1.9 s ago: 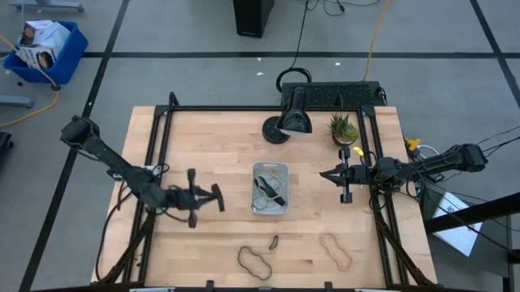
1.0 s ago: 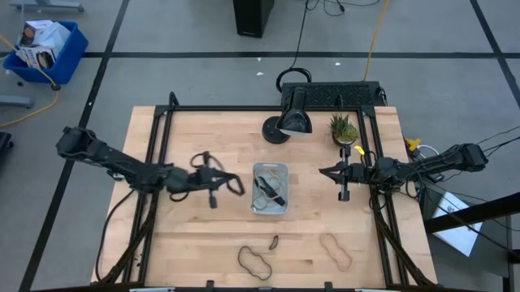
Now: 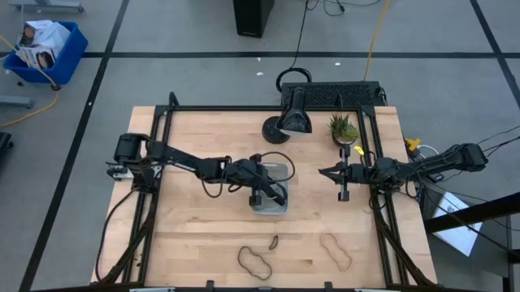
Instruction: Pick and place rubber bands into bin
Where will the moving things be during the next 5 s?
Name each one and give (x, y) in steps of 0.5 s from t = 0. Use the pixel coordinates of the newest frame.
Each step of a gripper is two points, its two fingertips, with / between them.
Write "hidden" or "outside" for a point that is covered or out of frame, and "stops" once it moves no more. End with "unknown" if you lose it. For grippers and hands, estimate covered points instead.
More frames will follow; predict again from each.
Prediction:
robot's left gripper: (274, 182)/(274, 182) (275, 174)/(275, 186) (252, 168)/(253, 175) (244, 183)/(244, 183) (225, 173)/(225, 174) (220, 174)/(220, 175) stops
robot's right gripper: (319, 171)/(319, 171) (319, 172)/(319, 172) (318, 173)/(318, 173) (318, 172)/(318, 172) (318, 173)/(318, 173) (318, 172)/(318, 172) (319, 179)/(319, 179) (320, 229)/(318, 223) (332, 256)/(329, 243) (335, 243)/(336, 231) (331, 240)/(333, 228)

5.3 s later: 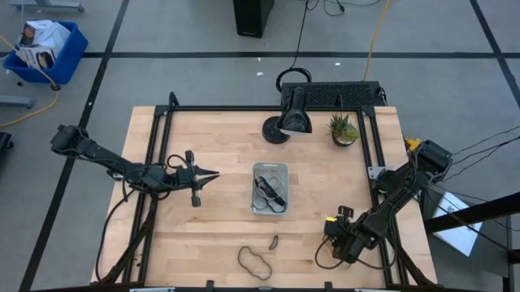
tan rubber band: (336, 252) (333, 249) (319, 234) (330, 213) (331, 200) (320, 197) (308, 194) (297, 191) (275, 192) stops
robot's right gripper: (331, 239)/(332, 230) (329, 235)/(329, 234) (313, 229)/(313, 229) (326, 207)/(325, 207) (328, 194)/(328, 194) (324, 185)/(324, 185) (322, 187)/(322, 187) (294, 185)/(294, 185) (270, 186)/(270, 186) (261, 185)/(261, 185) (270, 185)/(270, 185)

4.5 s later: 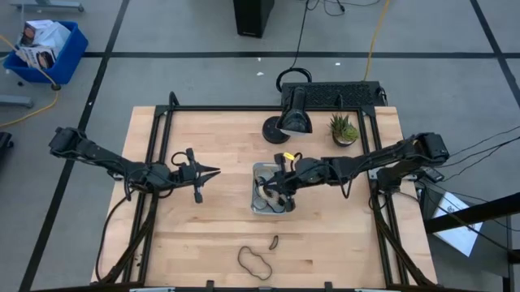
robot's left gripper: (220, 169)/(221, 172) (220, 169)/(221, 172) (220, 169)/(221, 172) (220, 170)/(221, 173) (220, 170)/(221, 173) (220, 171)/(221, 173) (220, 174)/(221, 176) (218, 172)/(219, 174) (227, 191)/(227, 194) (250, 229)/(250, 230) (250, 243)/(247, 255)
robot's right gripper: (261, 185)/(261, 185) (270, 185)/(270, 185) (272, 182)/(272, 182) (269, 186)/(269, 179) (271, 182)/(271, 170) (302, 173)/(302, 173) (312, 176)/(312, 176) stops

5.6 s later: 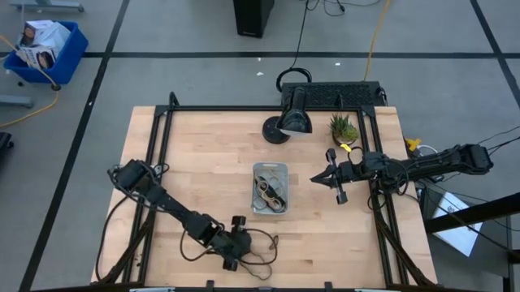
long dark rubber band: (255, 263) (249, 251) (232, 225) (223, 208) (231, 196) (248, 195) (268, 197) stops
robot's left gripper: (249, 241)/(247, 250) (248, 241)/(248, 241) (230, 218)/(230, 218) (217, 202)/(217, 202) (226, 183)/(226, 183) (261, 179)/(261, 179) (270, 179)/(270, 181) (271, 176)/(272, 189) (263, 170)/(265, 183) (232, 177)/(232, 178) (220, 177)/(220, 177)

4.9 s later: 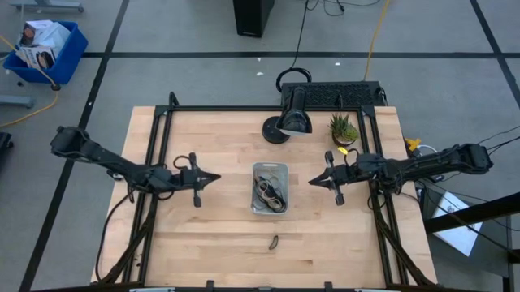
small black rubber band: (274, 243) (274, 243) (274, 243) (274, 243) (274, 243) (272, 241) (270, 238) (273, 230) (296, 201) (306, 186) (289, 188)
robot's right gripper: (309, 182)/(309, 182) (305, 187)/(305, 187) (290, 216)/(290, 215) (282, 247)/(279, 240) (277, 253)/(271, 240) (272, 248)/(267, 237) (269, 246)/(269, 245) (273, 233)/(273, 233) (299, 200)/(299, 200) (307, 187)/(307, 186) (282, 192)/(282, 192)

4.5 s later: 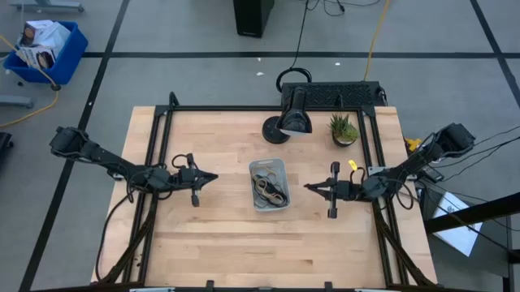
small black rubber band: (306, 186) (289, 188) (271, 189) (268, 190) (268, 191) stops
robot's right gripper: (307, 187)/(307, 186) (282, 192)/(282, 192) (269, 193)/(269, 188) (275, 212)/(272, 199) (281, 209)/(279, 200) (282, 209)/(281, 203) (277, 214)/(277, 211) (276, 216)/(276, 215) (275, 214)/(275, 214) (275, 215)/(274, 210) (271, 216)/(270, 207)

